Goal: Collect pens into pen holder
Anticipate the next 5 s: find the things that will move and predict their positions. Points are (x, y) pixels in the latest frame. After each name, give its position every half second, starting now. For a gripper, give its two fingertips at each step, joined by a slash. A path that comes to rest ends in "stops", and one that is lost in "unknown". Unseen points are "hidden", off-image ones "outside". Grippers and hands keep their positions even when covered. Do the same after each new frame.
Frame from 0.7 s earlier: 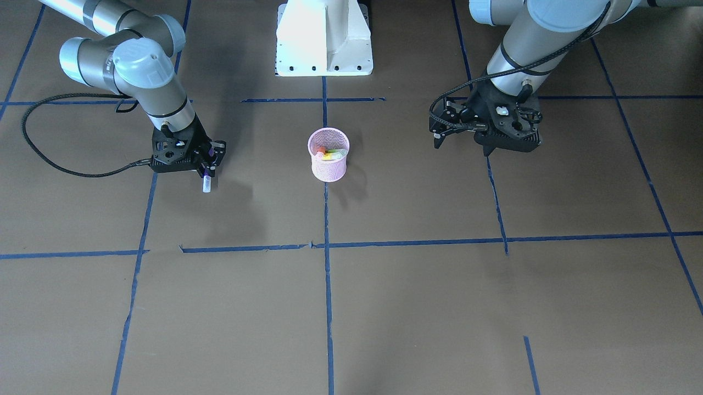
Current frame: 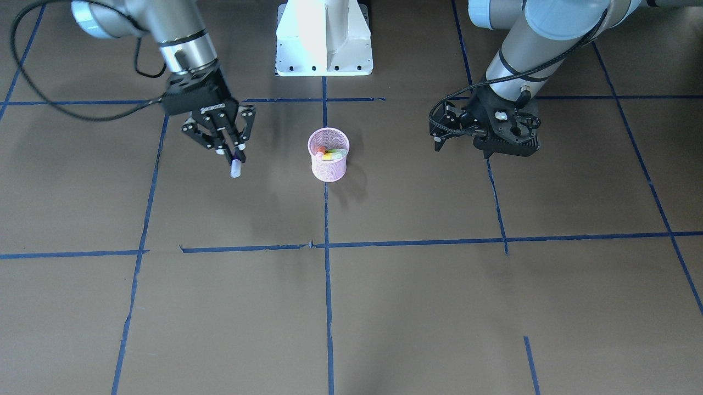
purple highlighter pen: (235, 165) (273, 152) (311, 139) (316, 142) (322, 148) (328, 154) stops
robot's left gripper: (482, 155)/(437, 148) (481, 157)/(437, 150) (480, 157)/(436, 150) (480, 157)/(436, 150) (479, 156)/(435, 150) (479, 156)/(435, 150) (480, 156)/(435, 149) (484, 156)/(439, 149) (518, 165)/(472, 155) (614, 175)/(565, 163) outside/(663, 159)
robot's right gripper: (246, 163)/(237, 165) (289, 143)/(281, 145) (321, 142)/(313, 144) (325, 149)/(317, 150) (328, 146)/(319, 147) (345, 136)/(306, 143) (347, 134)/(304, 141) (313, 148)/(268, 150) (241, 167)/(192, 171) (107, 186)/(51, 197) outside

